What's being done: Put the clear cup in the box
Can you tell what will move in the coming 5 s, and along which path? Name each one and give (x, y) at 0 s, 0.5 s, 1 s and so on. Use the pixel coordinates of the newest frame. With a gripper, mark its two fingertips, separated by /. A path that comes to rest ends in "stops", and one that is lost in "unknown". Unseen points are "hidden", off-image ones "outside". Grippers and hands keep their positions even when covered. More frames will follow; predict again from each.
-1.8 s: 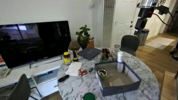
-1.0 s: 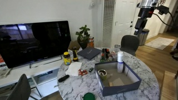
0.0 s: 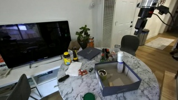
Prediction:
gripper: (139, 34)/(136, 35) (139, 34)/(136, 35) (139, 34)/(136, 35) (139, 34)/(136, 35) (139, 34)/(136, 35) (139, 34)/(136, 35) (139, 34)/(136, 35) (134, 30)/(128, 31) (132, 32)/(125, 32) (127, 35)/(121, 34) (119, 40)/(112, 39)

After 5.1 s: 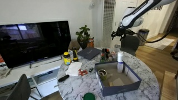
clear plastic cup: (115, 54) (115, 54) (115, 54) (115, 54) (115, 53) (116, 52) (121, 47) (129, 43) (135, 40) (132, 46) (131, 58)
gripper: (120, 41)/(113, 40) (126, 42)/(118, 43) (126, 44)/(119, 45) (123, 47)/(117, 48) (122, 49)/(119, 50) (120, 51)/(120, 51) (125, 43)/(125, 43) (135, 40)/(135, 40) (142, 34)/(142, 34) (137, 40)/(137, 40) (131, 57)/(131, 57)

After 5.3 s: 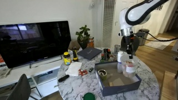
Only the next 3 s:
clear plastic cup: (130, 66) (117, 67) (112, 69) (113, 73) (113, 76) stops
gripper: (131, 58)/(131, 59) (121, 61)/(121, 61) (119, 65)/(118, 65) (122, 72)/(121, 72) (119, 73)/(118, 73) (123, 74)/(117, 75) (125, 66)/(117, 66)

